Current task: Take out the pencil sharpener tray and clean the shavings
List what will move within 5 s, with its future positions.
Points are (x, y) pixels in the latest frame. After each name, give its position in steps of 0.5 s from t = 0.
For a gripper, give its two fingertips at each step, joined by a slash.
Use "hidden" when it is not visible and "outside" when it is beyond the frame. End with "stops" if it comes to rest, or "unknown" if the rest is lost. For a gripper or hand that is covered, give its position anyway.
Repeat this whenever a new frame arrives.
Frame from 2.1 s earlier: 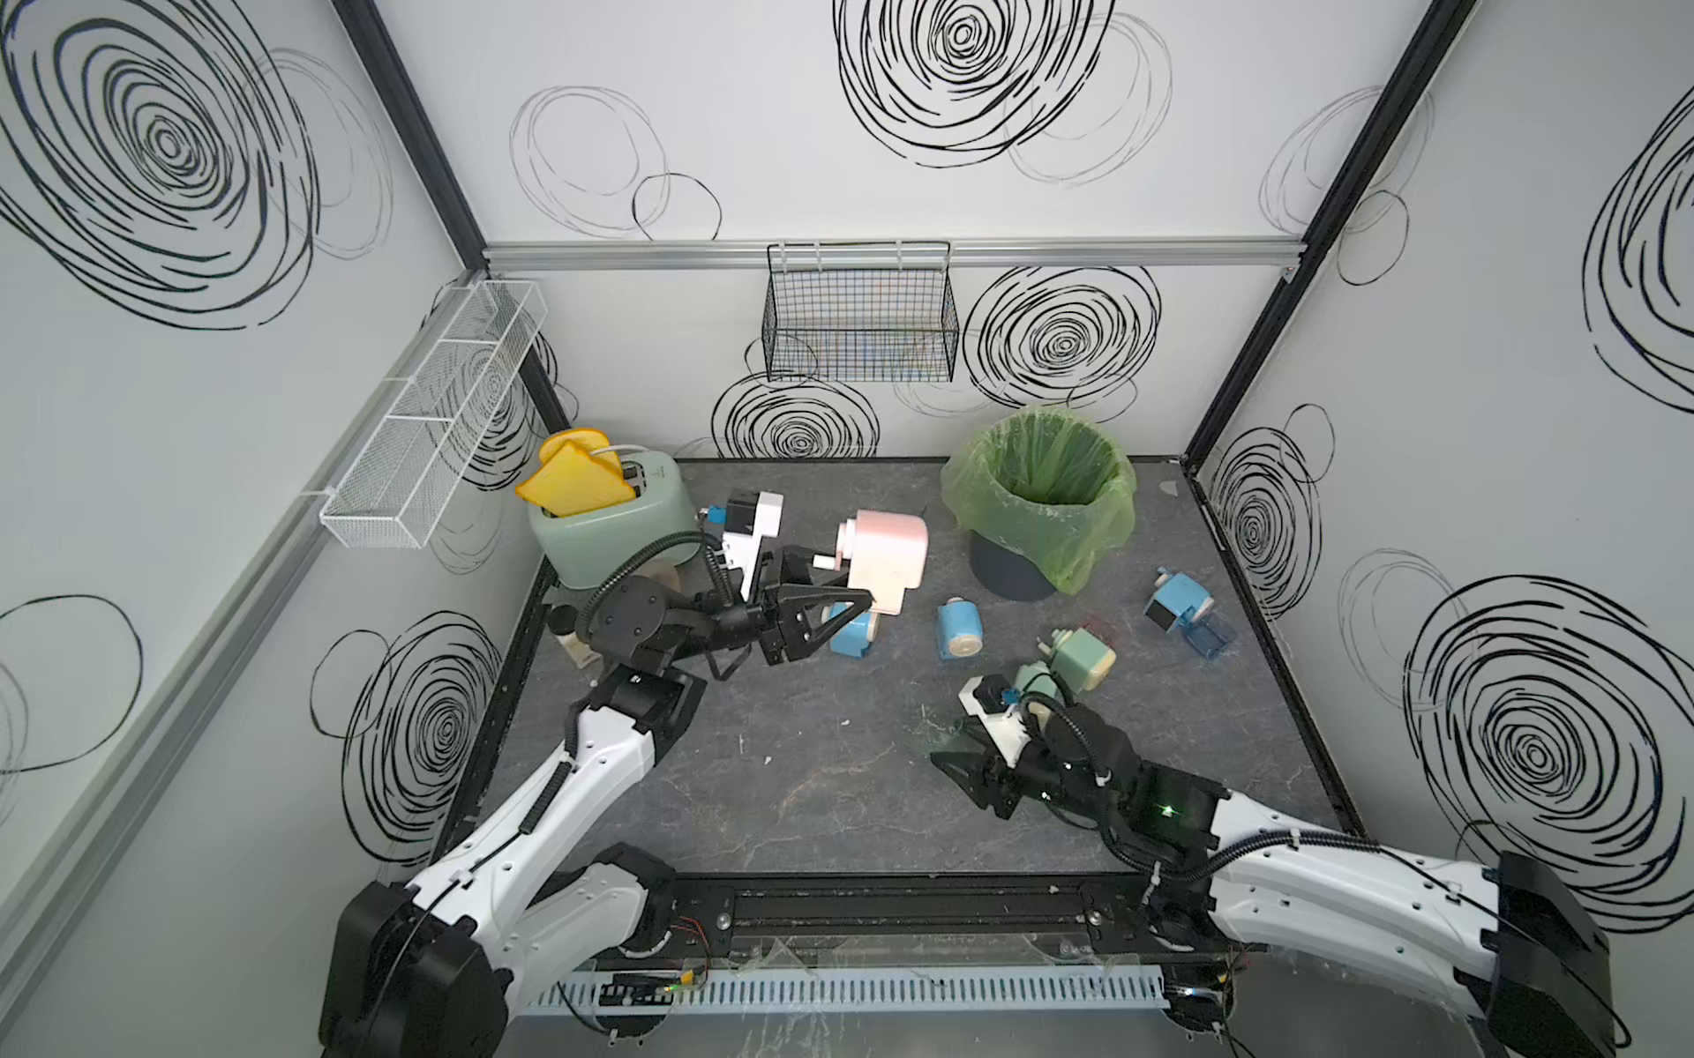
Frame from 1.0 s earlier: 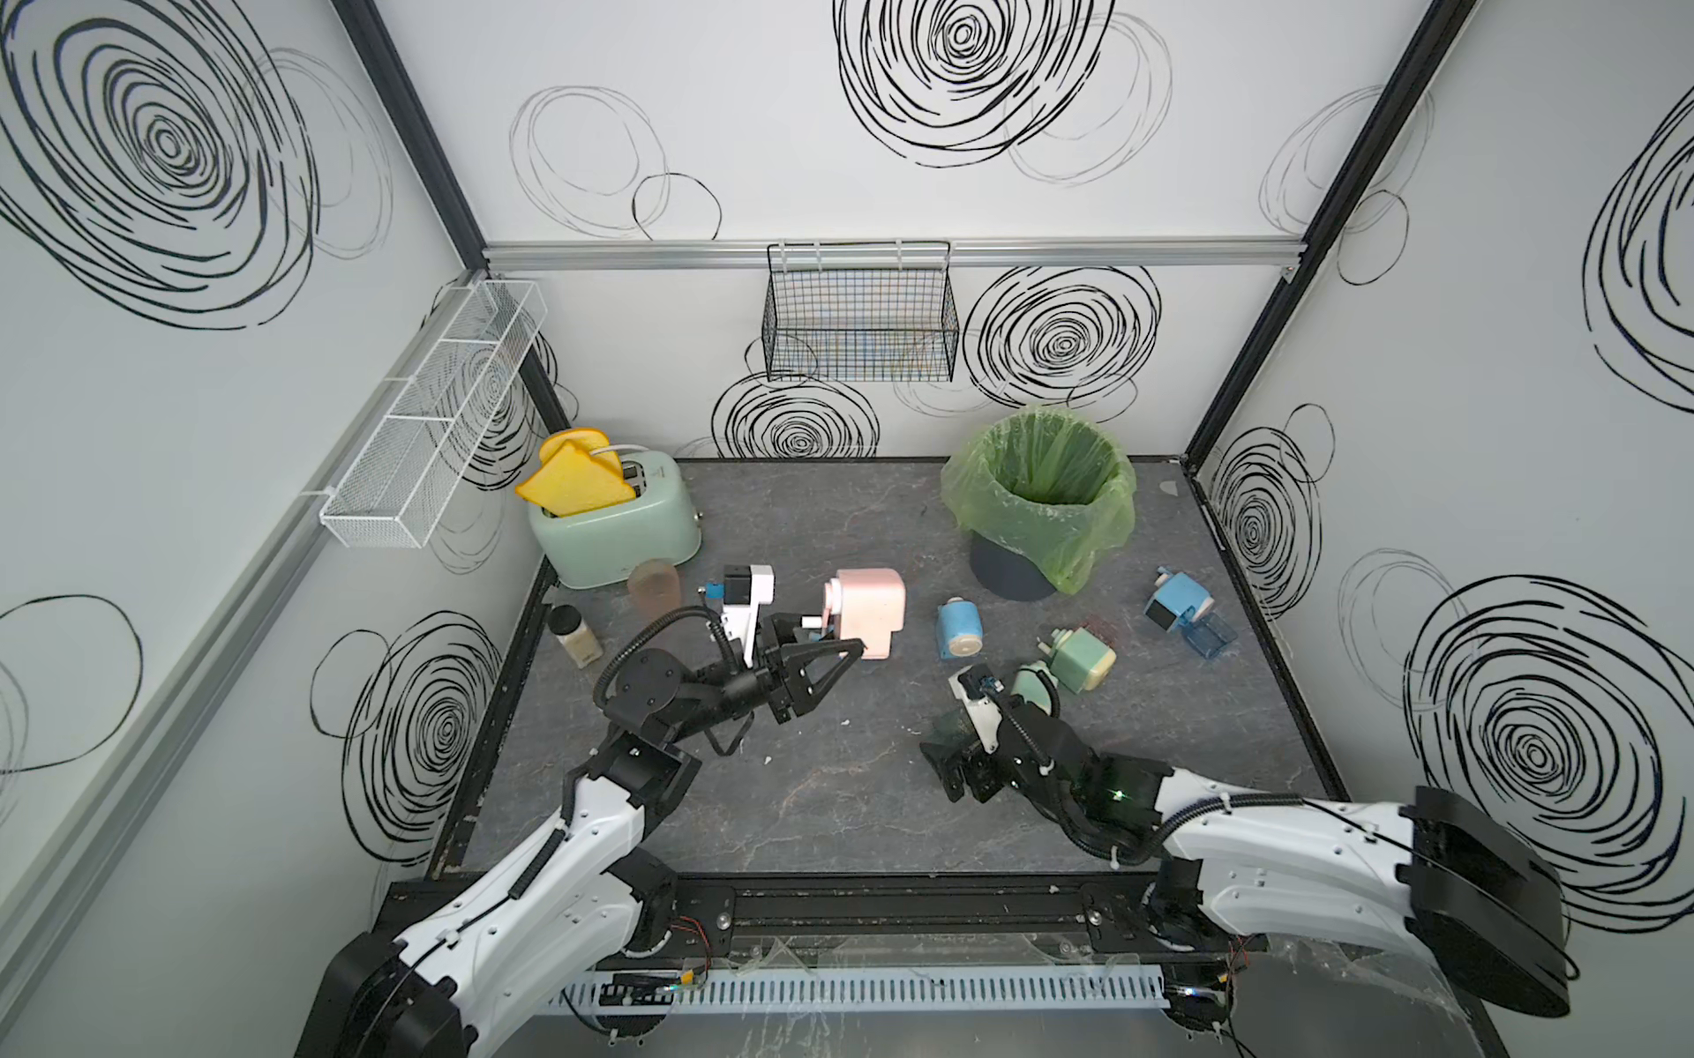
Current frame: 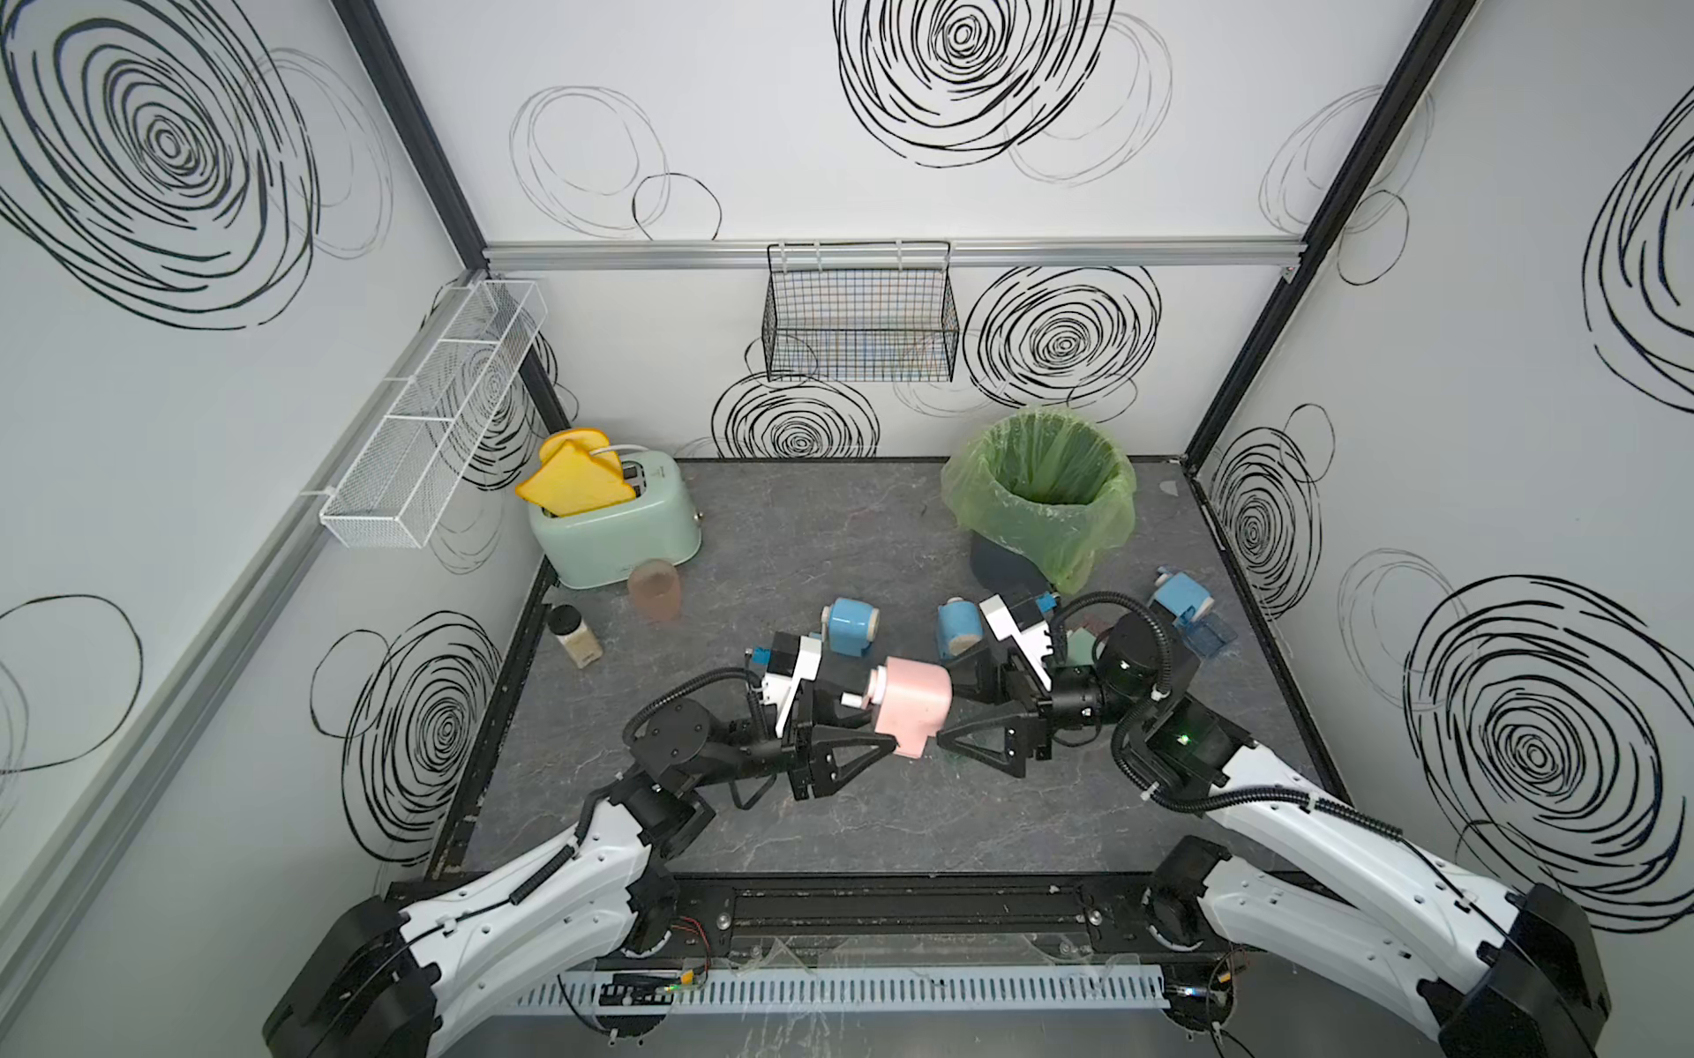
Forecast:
pink pencil sharpener: (908, 704) (906, 706) (900, 730) (915, 733) (913, 750) stops
robot's left gripper: (890, 706)/(893, 741) (890, 709)/(894, 743) (760, 597)/(807, 601) (764, 598)/(812, 594) (766, 595)/(814, 591) (764, 594)/(807, 585) (765, 595)/(808, 586) stops
robot's right gripper: (938, 740)/(922, 686) (922, 721)/(914, 689) (903, 742)/(917, 714) (909, 749)/(934, 723) (882, 758)/(927, 707) (847, 662)/(889, 614) (848, 629)/(890, 586) (848, 634)/(877, 591) (854, 631)/(870, 607) (856, 622)/(875, 589) (837, 632)/(864, 592)

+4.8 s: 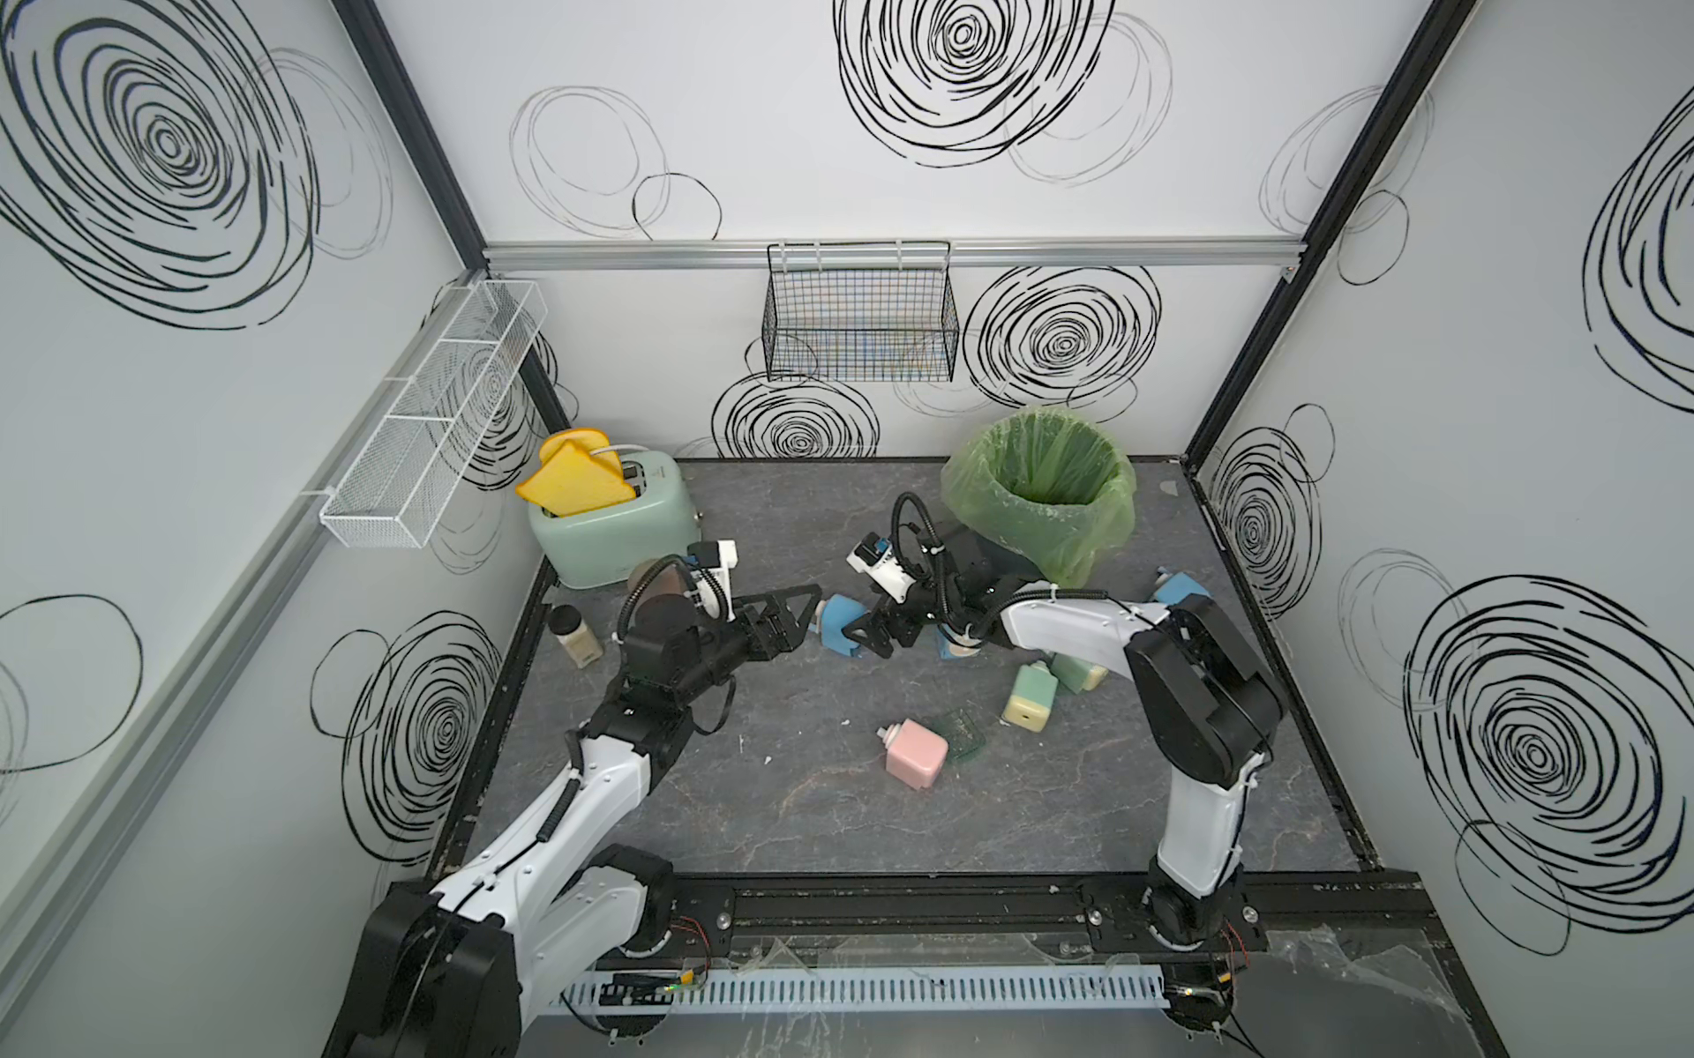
blue pencil sharpener: (844, 624) (842, 624) (868, 638) (889, 649) (896, 652) (903, 654) (906, 658) (881, 639) (881, 640) (879, 630) (864, 607)
robot's left gripper: (778, 597)/(819, 591) (778, 597)/(818, 591) (804, 589)/(839, 594) (865, 612)/(881, 647) (888, 635)/(895, 687) (899, 658)/(901, 698) (894, 659)/(895, 697) (869, 635)/(865, 678) (875, 638)/(869, 681) (873, 629)/(868, 671) (856, 611)/(856, 648)
robot's right gripper: (845, 631)/(873, 589) (840, 629)/(854, 607) (862, 639)/(874, 613) (902, 665)/(906, 638) (919, 671)/(917, 643) (924, 669)/(917, 638) (927, 677)/(913, 630) (928, 683)/(905, 630) (907, 688)/(883, 630) (896, 676)/(881, 638) (925, 643)/(916, 616)

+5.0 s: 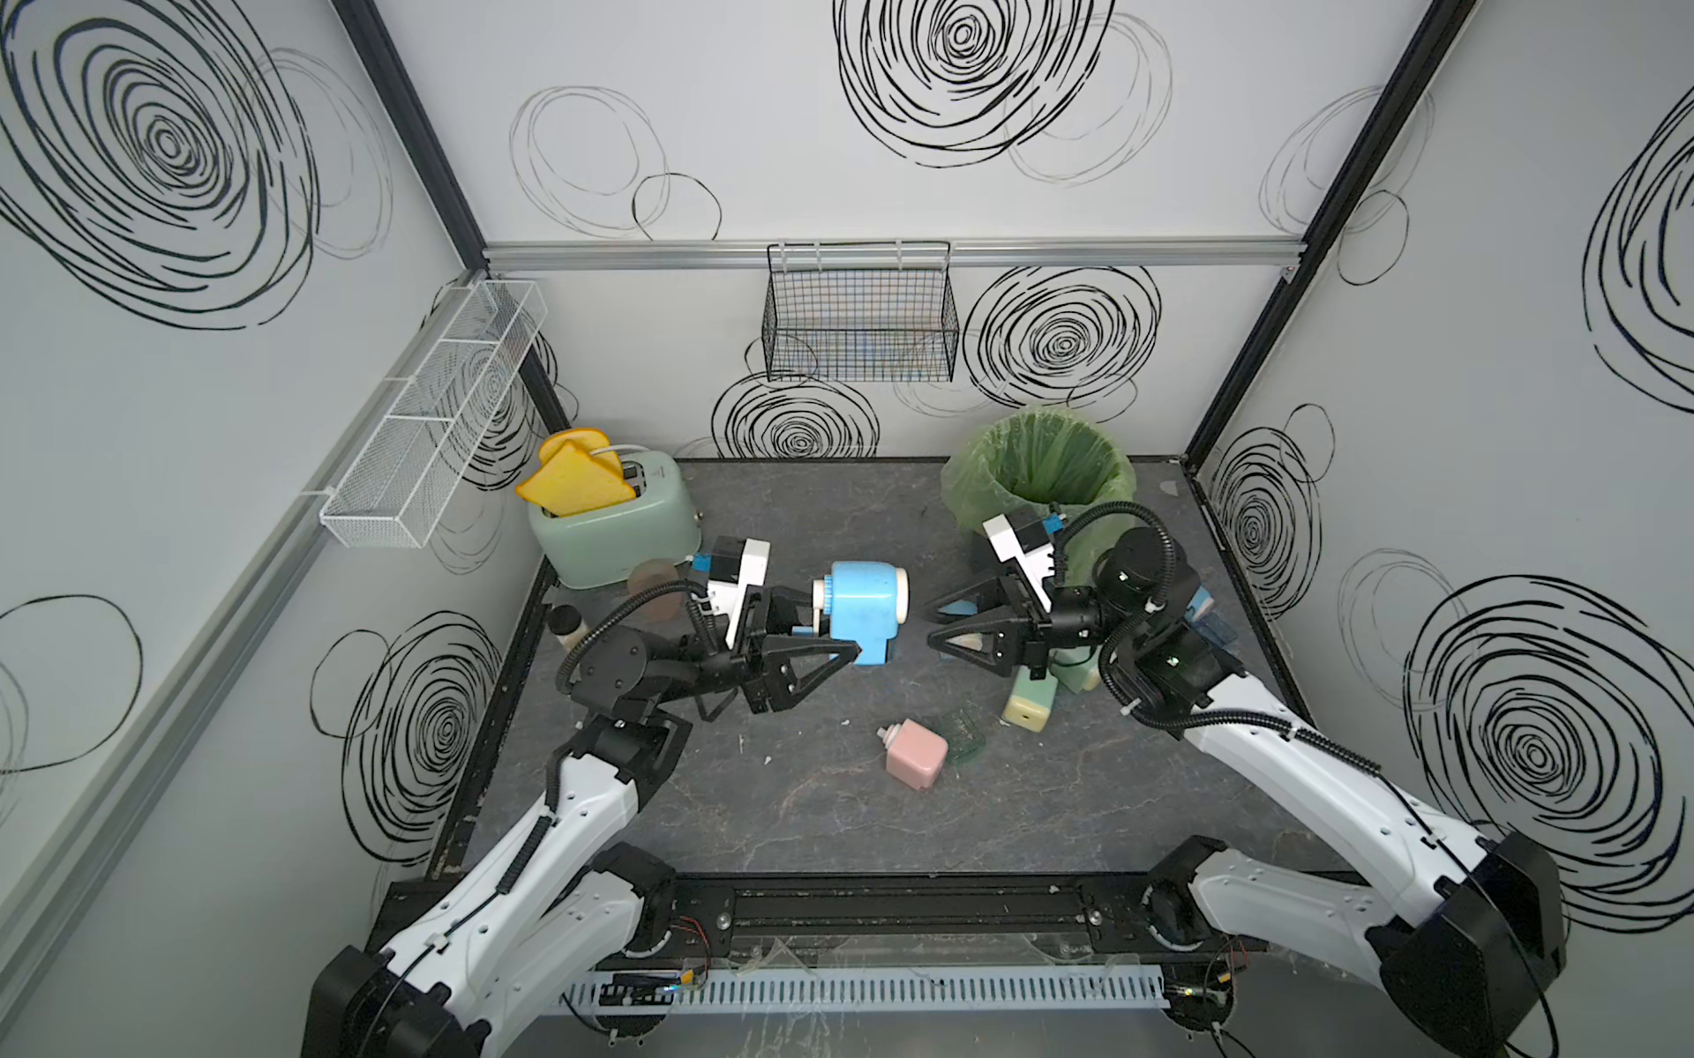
clear blue shavings tray: hidden hidden hidden hidden (900, 643) (900, 636) (907, 633) (928, 625) (952, 602) (975, 578) (1018, 513)
robot's right gripper: (928, 642)/(921, 615) (920, 681)/(897, 625) (894, 654)/(880, 601) (887, 640)/(877, 606) (912, 641)/(901, 611) (941, 628)/(934, 602) (915, 663)/(895, 610) (905, 653)/(884, 600) (898, 638)/(885, 606) (953, 612)/(947, 586) (1012, 498)/(1034, 489)

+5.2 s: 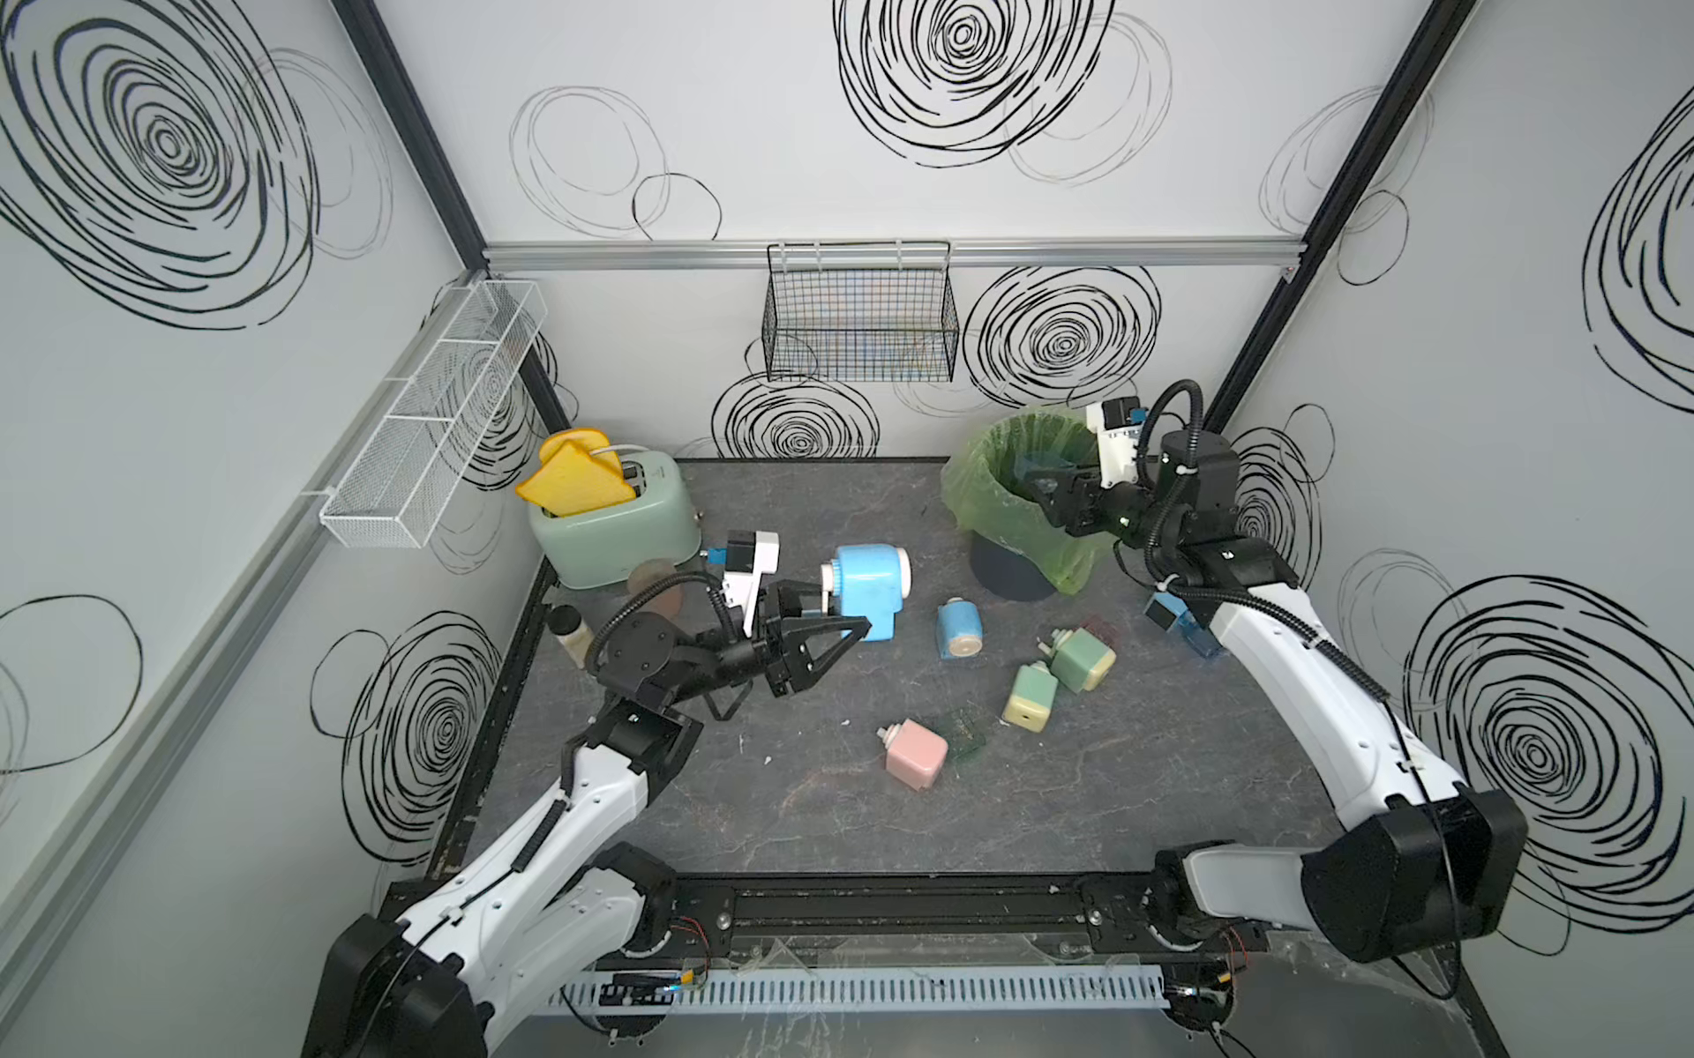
clear blue shavings tray: (1040, 476) (1069, 450) (1075, 446) (1081, 449) (1075, 447) stops
robot's right gripper: (1030, 476)/(1060, 471) (1066, 447)/(1080, 460) (1085, 424)/(1079, 450) (1092, 427)/(1078, 459) (1078, 423)/(1065, 455) stops

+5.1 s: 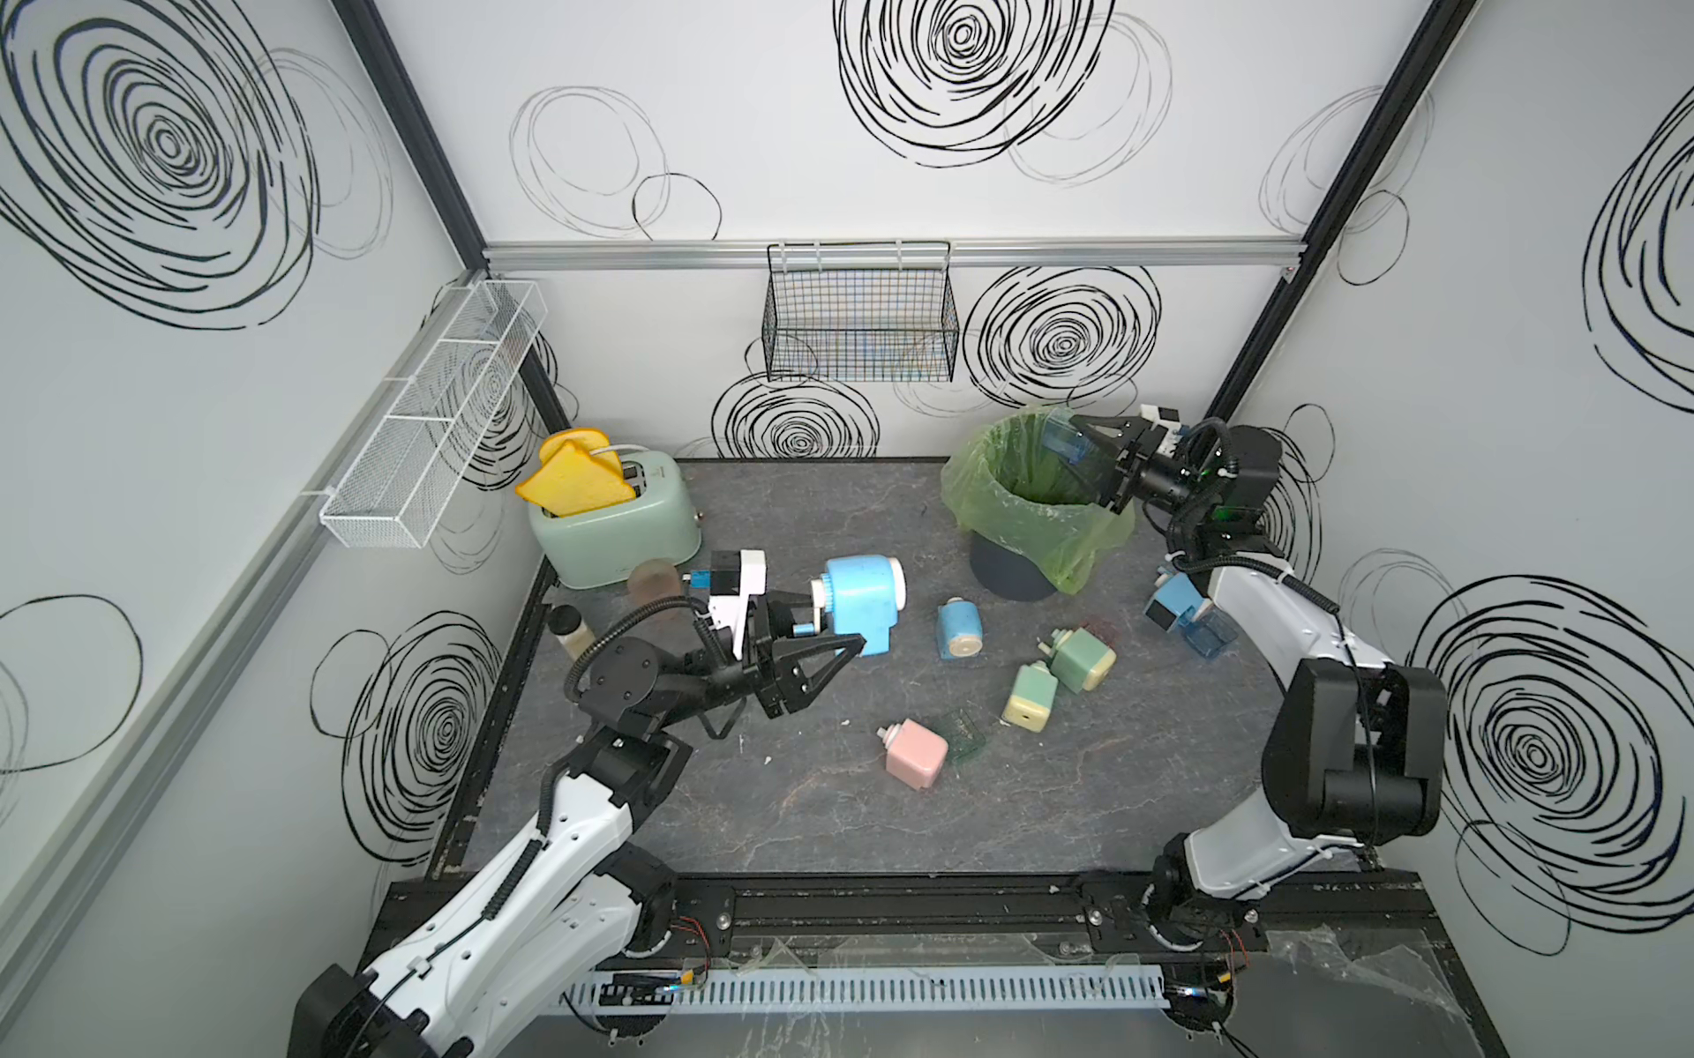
blue pencil sharpener: (858, 600) (842, 580) (799, 561) (758, 564) (746, 571) (768, 596) (828, 641) (855, 664) (872, 681) (881, 678) (866, 668)
clear blue shavings tray: (1064, 442) (1039, 452) (959, 532) (880, 624) (836, 643) stops
robot's left gripper: (849, 603)/(859, 638) (843, 593)/(857, 622) (781, 573)/(809, 580) (745, 588)/(776, 588) (732, 593)/(766, 592) (751, 617)/(781, 618) (816, 642)/(829, 666) (866, 685)/(866, 724) (870, 688)/(869, 728) (872, 686)/(874, 720) (828, 637)/(849, 679)
robot's right gripper: (1073, 419)/(1061, 450) (1062, 411)/(1067, 434) (925, 552)/(949, 545) (845, 635)/(872, 619) (820, 645)/(847, 628) (843, 651)/(880, 627) (911, 625)/(915, 600) (915, 665)/(890, 625) (875, 705)/(846, 662) (856, 695)/(847, 666) (865, 656)/(862, 630)

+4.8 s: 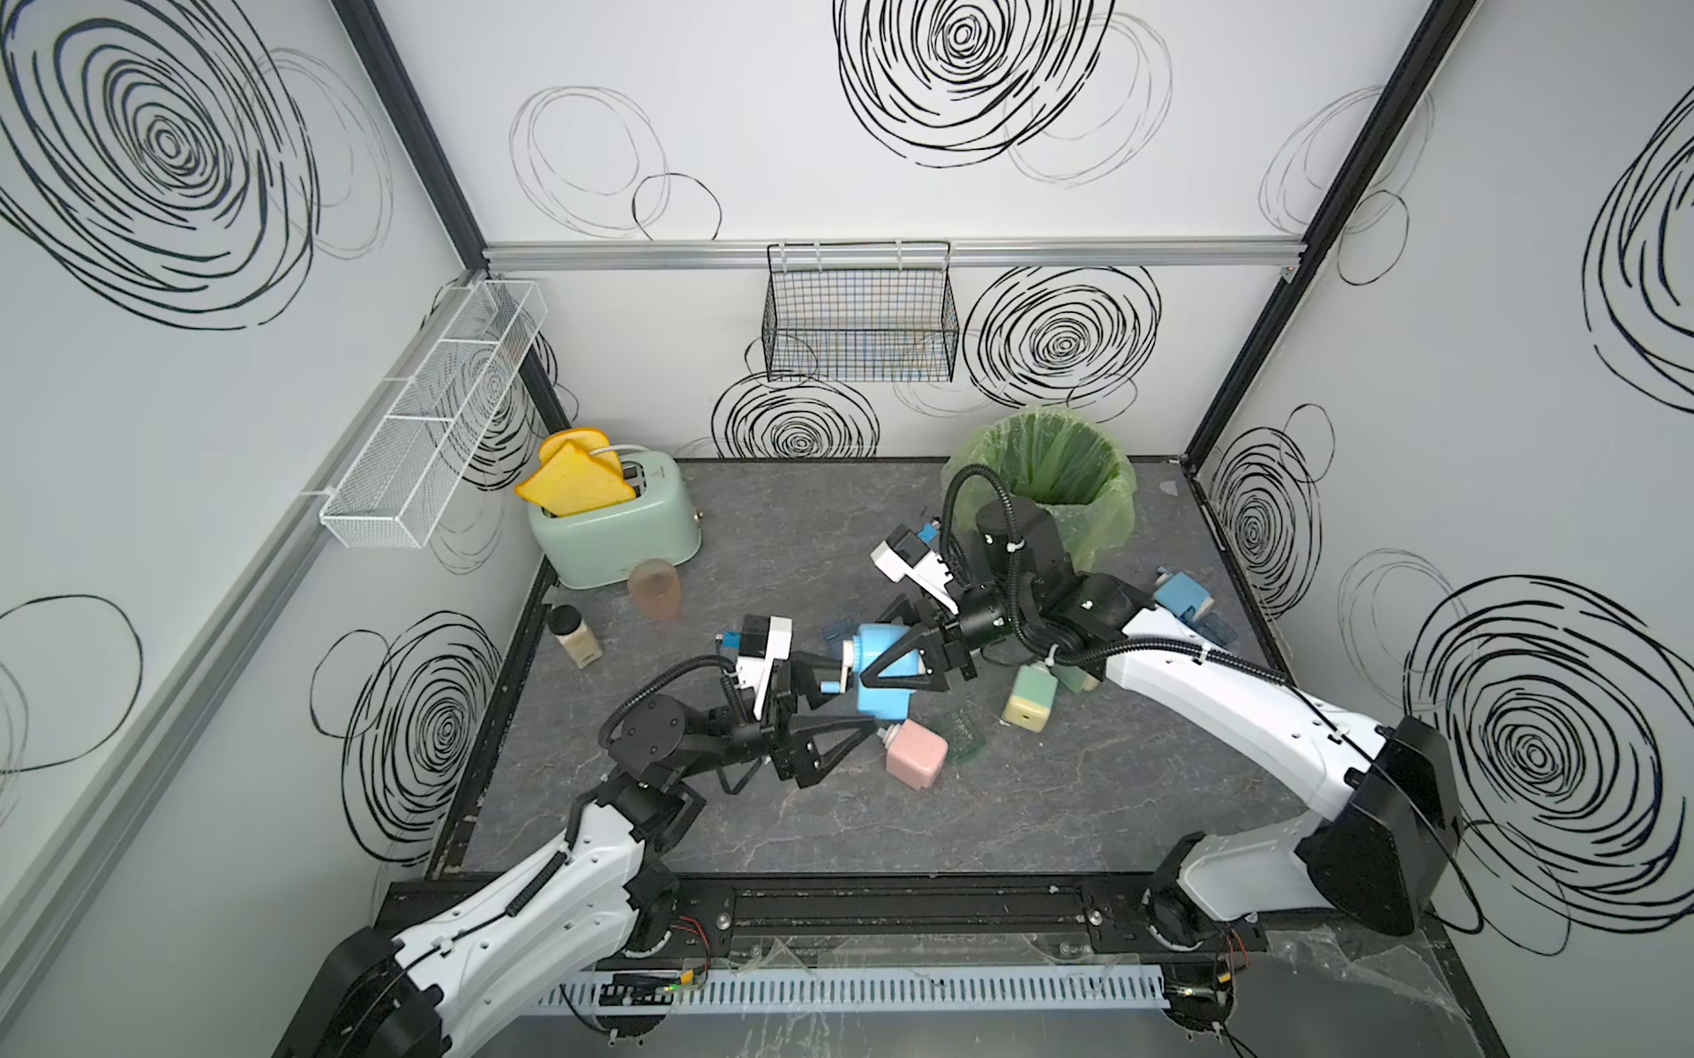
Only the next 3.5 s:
blue pencil sharpener: (884, 669) (840, 666) (796, 663) stops
robot's left gripper: (866, 670)/(874, 719) (727, 573)/(774, 571) (671, 588)/(718, 567) (681, 597)/(725, 576) (679, 598)/(724, 572) (646, 563)/(716, 552) (637, 621)/(701, 611) (664, 592)/(728, 591)
robot's right gripper: (864, 678)/(856, 652) (807, 667)/(821, 640) (762, 690)/(787, 662) (758, 659)/(790, 631) (794, 631)/(842, 586) (1050, 610)/(1120, 615) (1134, 621)/(1204, 646) (1121, 597)/(1189, 614)

